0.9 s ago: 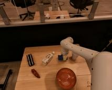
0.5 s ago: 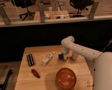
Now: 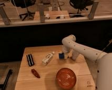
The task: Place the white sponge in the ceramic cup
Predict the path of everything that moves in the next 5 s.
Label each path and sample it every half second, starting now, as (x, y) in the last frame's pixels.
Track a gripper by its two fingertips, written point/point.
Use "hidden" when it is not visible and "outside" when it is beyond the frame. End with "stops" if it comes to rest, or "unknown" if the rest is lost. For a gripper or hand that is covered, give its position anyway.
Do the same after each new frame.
blue sponge: (63, 56) (62, 55) (64, 53) (67, 50) (69, 50) (71, 50) (72, 50) (72, 51) (73, 51) stops
robot's right gripper: (63, 56)/(63, 55) (62, 54)/(62, 54) (65, 53)/(65, 52) (68, 50)/(68, 49) (71, 50)/(70, 49) (72, 51)/(71, 49) (73, 51)/(72, 49) (74, 52)/(73, 49) (75, 53)/(73, 48) (75, 55)/(73, 47) (76, 55)/(73, 48)

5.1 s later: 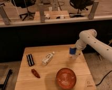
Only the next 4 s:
blue sponge: (73, 51) (74, 51) (74, 50) (75, 52) (75, 53) stops
robot's right gripper: (75, 54)/(74, 48) (76, 54)/(74, 48) (77, 55)/(74, 47) (78, 56)/(75, 46) (78, 56)/(75, 45) (79, 56)/(76, 45) (79, 56)/(76, 45) stops

